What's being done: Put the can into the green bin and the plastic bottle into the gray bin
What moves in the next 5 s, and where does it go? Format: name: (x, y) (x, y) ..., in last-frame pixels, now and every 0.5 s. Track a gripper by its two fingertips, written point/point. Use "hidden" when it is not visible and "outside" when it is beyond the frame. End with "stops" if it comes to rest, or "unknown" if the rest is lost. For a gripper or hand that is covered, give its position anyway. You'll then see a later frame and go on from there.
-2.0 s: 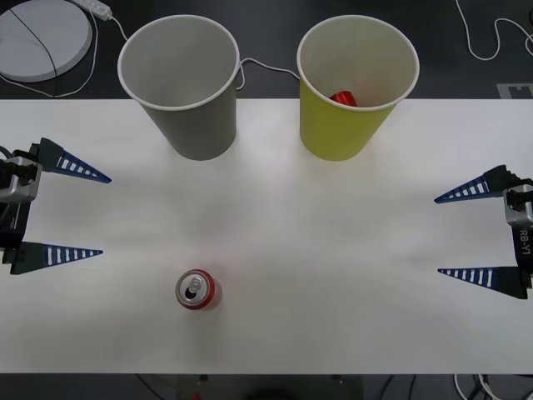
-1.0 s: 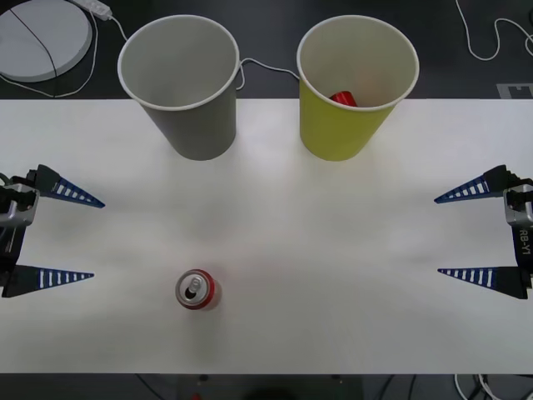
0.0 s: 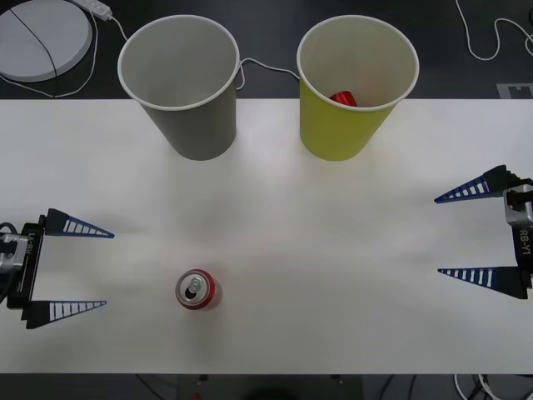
red soda can: (197, 289) (197, 289) (197, 289) (197, 289) (197, 289) (197, 289) (197, 287) (197, 278) (166, 261) (137, 237) (119, 210)
robot's left gripper: (105, 300)/(113, 239) (114, 311)/(121, 251) (145, 320)/(147, 262) (173, 320)/(172, 263) (204, 319)/(201, 263) (217, 316)/(212, 260) (220, 306)/(217, 268) (216, 287)/(215, 275) (186, 273)/(185, 260) (154, 240)/(153, 229) (139, 221)/(138, 209)

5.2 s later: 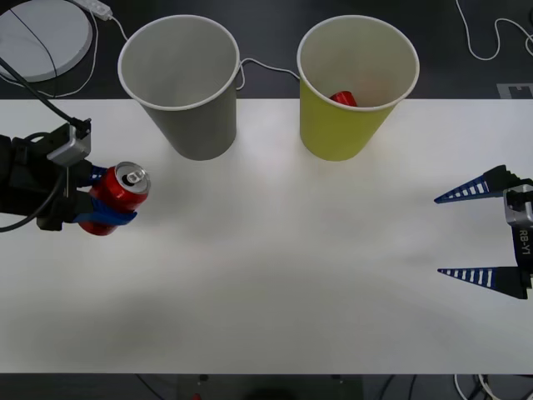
red soda can: (115, 199) (132, 158) (172, 108) (251, 57) (328, 18) (365, 1) (371, 14) (348, 62) (327, 97) stops
robot's left gripper: (137, 209)/(136, 196) (155, 169)/(153, 157) (197, 124)/(193, 112) (270, 72)/(264, 61) (353, 23)/(343, 14) outside outside (412, 13)/outside (357, 31)/outside (249, 67)/(228, 23) (162, 92)/(150, 41)

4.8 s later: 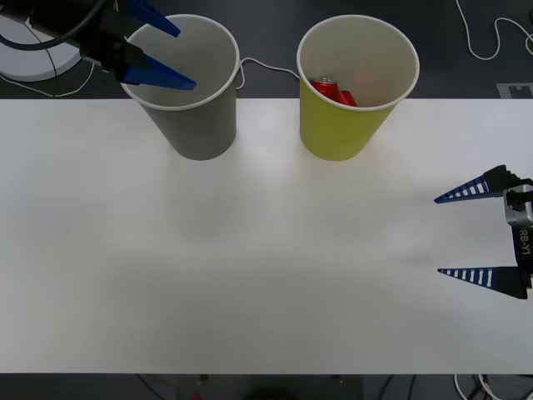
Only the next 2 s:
robot's left gripper: (192, 84)/(178, 36) (130, 119)/(123, 64) (105, 161)/(104, 102) (116, 227)/(125, 163) (136, 267)/(153, 204)

